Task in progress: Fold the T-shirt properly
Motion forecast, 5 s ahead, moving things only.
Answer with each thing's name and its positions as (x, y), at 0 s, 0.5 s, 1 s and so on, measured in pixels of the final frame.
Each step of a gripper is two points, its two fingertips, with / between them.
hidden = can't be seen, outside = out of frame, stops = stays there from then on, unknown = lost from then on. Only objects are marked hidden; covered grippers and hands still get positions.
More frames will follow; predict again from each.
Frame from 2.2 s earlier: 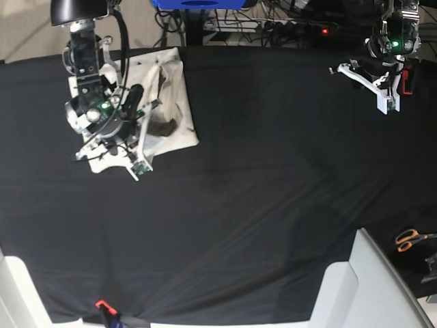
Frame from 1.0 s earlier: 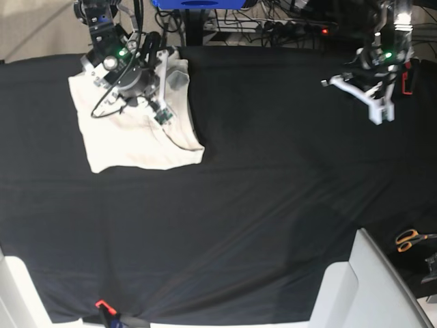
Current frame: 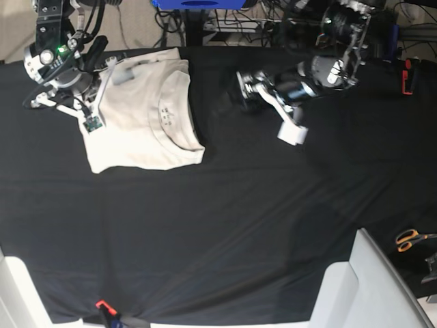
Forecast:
white T-shirt: (135, 111) (135, 111) (134, 112) (134, 113) (131, 111) (137, 121) (195, 137) (192, 141) (181, 142) (175, 146) (178, 156)
robot's left gripper: (246, 113)/(217, 111) (206, 106)/(179, 100) (178, 116)/(151, 105) (173, 115)/(147, 100) (152, 102)/(150, 101) (159, 116)/(156, 114) (218, 134)/(215, 132) (240, 163)/(240, 159) (186, 169)/(187, 164) (183, 170)/(185, 165) (185, 193)/(191, 179)
robot's right gripper: (96, 101)/(96, 101) (97, 101)/(97, 102) (97, 102)/(97, 102) (97, 103)/(97, 104) (83, 107)/(82, 107) (69, 110)/(69, 110) stops

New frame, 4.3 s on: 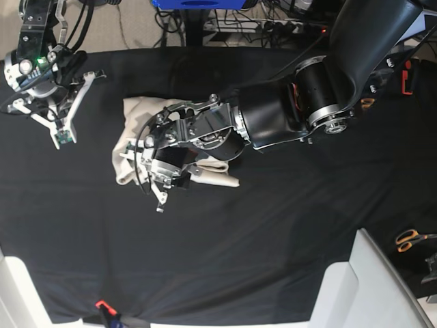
white T-shirt: (174, 142) (177, 152) (179, 162) (180, 165) stops
robot's left gripper: (180, 171)/(181, 167) (187, 180)/(188, 176) (176, 206)/(192, 165) (184, 226)/(199, 184) (207, 258)/(196, 225) (232, 233)/(217, 215) (231, 233)/(213, 207) (220, 239)/(197, 219) (228, 230)/(204, 218) (219, 220)/(195, 208) (217, 208)/(196, 197)
robot's right gripper: (70, 113)/(69, 113) (71, 113)/(70, 113) (71, 113)/(71, 113) (72, 112)/(71, 112) (72, 112)/(71, 113) (93, 108)/(92, 108) (95, 105)/(94, 105) stops

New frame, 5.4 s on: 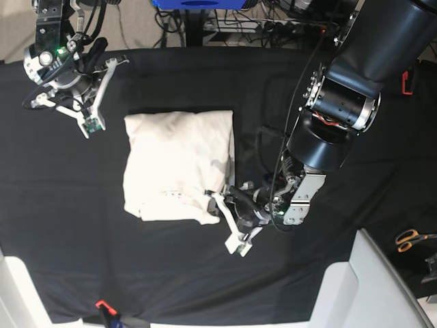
robot's left gripper: (215, 212)/(210, 210) (213, 211)/(212, 211) (229, 211)/(227, 211) (233, 206)/(232, 205) (236, 210)/(228, 207) (246, 255)/(220, 244) (218, 172)/(218, 172) (200, 146)/(200, 146) (217, 127)/(217, 127) stops
robot's right gripper: (96, 102)/(95, 102) (96, 102)/(95, 102) (96, 102)/(95, 102) (95, 102)/(95, 102) (95, 102)/(95, 102) (95, 102)/(95, 102) (130, 108)/(130, 108) (137, 109)/(137, 109) (143, 116)/(142, 116) (172, 123)/(171, 123) (158, 138)/(158, 139)

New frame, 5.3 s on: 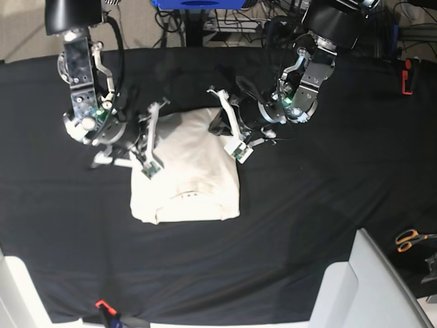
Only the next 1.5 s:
robot's left gripper: (217, 131)/(217, 131) (217, 132)/(217, 132) (253, 109)/(253, 109) (257, 7)/(257, 7)
robot's right gripper: (155, 149)/(155, 149) (140, 136)/(140, 136) (111, 130)/(111, 130) (85, 40)/(85, 40)

